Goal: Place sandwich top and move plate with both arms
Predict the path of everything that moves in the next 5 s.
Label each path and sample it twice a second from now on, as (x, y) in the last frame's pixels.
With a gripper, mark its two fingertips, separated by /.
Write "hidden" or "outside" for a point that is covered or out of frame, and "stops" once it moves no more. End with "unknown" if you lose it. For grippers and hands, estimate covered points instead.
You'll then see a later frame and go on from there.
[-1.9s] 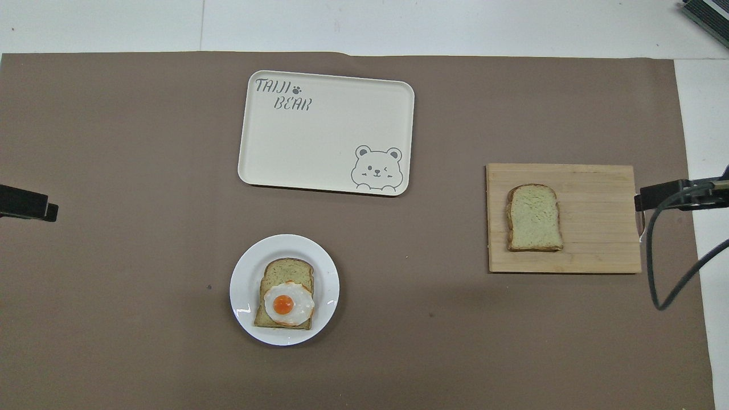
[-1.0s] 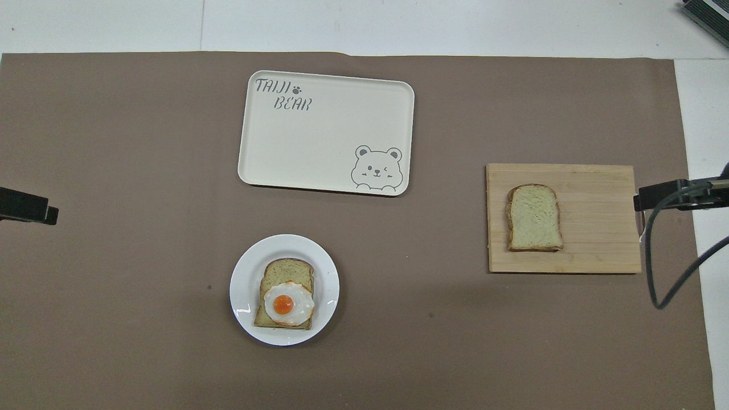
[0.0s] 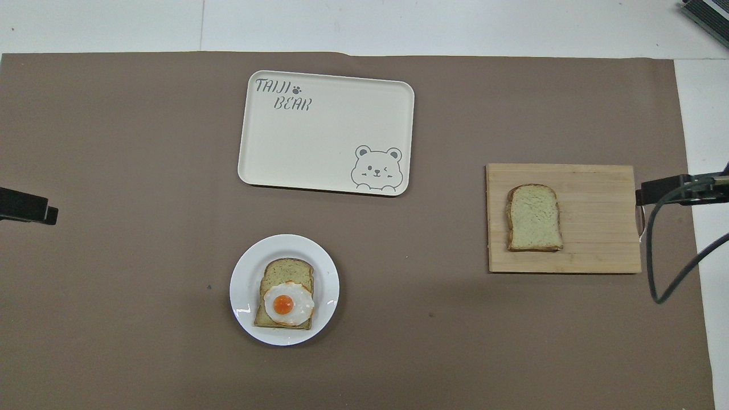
robot's right gripper: (704, 195)/(641, 196) (702, 196)/(639, 197) (710, 199)/(648, 199) (686, 181)/(628, 182) (657, 169)/(604, 170) (654, 170)/(602, 173) (621, 169)/(573, 173) (584, 178)/(544, 183) (574, 198)/(538, 201) (566, 210)/(543, 210) (557, 213)/(554, 213)

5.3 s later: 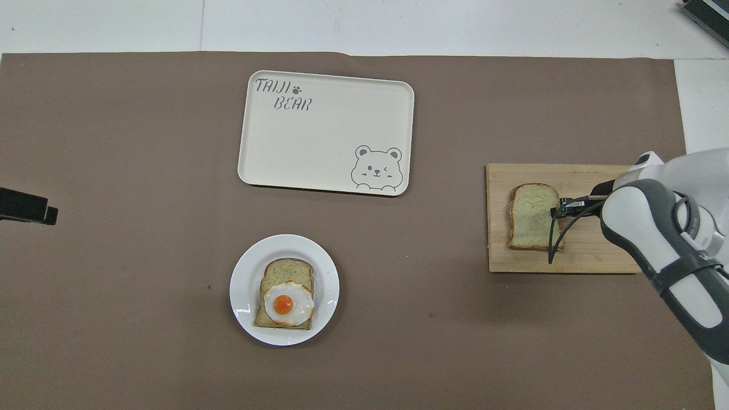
plain bread slice: (534, 216) (540, 211) (548, 213) (535, 222) (450, 239) (344, 262) (299, 287) (282, 308) stops
robot's left gripper: (49, 216)/outside (49, 216)/outside (49, 216)/outside (49, 216)/outside (49, 216)/outside (53, 217)/outside (65, 218)/outside (76, 231)/(13, 228) (121, 230)/(72, 222) (164, 250)/(130, 237) (200, 284)/(178, 269)
robot's right gripper: (557, 213)/(554, 213) (563, 204)/(562, 204) (578, 210)/(576, 210) (521, 219)/(519, 219) (448, 231)/(446, 231) (365, 260)/(364, 260) (311, 287)/(309, 287) (305, 300)/(304, 301) (327, 280)/(304, 280) (410, 211)/(369, 211) (507, 197)/(459, 197)

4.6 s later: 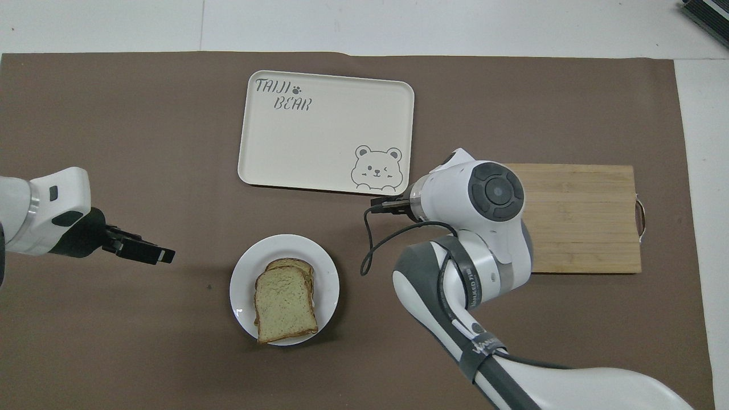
plain bread slice: (285, 305) (285, 305) (285, 305) (285, 305) (279, 326) (285, 310) (285, 269) (285, 227) (290, 178) (305, 149) (313, 142)
white round plate: (285, 289) (285, 289) (285, 289) (285, 289) (286, 294) (288, 278) (288, 241) (287, 201) (288, 156) (300, 127) (308, 120)
bread slice with fried egg: (285, 294) (285, 294) (285, 294) (285, 294) (287, 300) (288, 285) (288, 248) (288, 210) (289, 166) (303, 137) (310, 130)
robot's left gripper: (170, 256)/(139, 242) (207, 288)/(187, 275) (232, 301)/(223, 296) (244, 300)/(236, 296) (252, 299)/(250, 298) (253, 286)/(252, 286) (255, 257)/(254, 257) (248, 213)/(246, 213) (249, 166)/(248, 167) (270, 140)/(268, 141) (283, 127)/(272, 135)
robot's right gripper: (426, 203)/(385, 205) (529, 201)/(479, 199) (624, 221)/(568, 210) (688, 216)/(627, 203) outside/(684, 204) outside/(680, 211) outside/(672, 211) stops

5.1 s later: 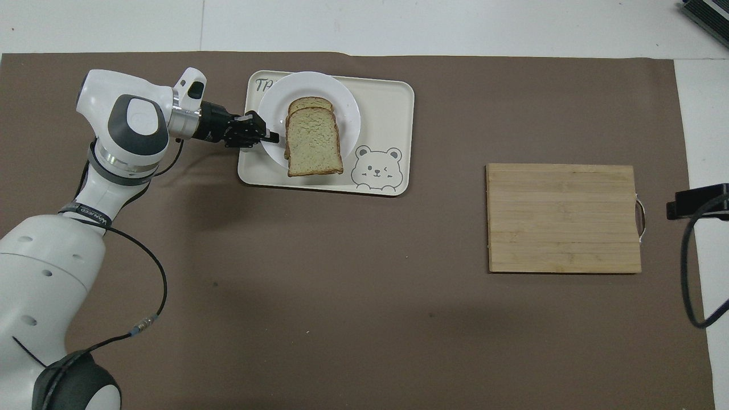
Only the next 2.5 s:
robot's left gripper: (280, 123)/(266, 133) (233, 116)/(202, 128) (160, 130)/(111, 134) (92, 155)/(30, 156) (66, 189)/outside (65, 190)/outside

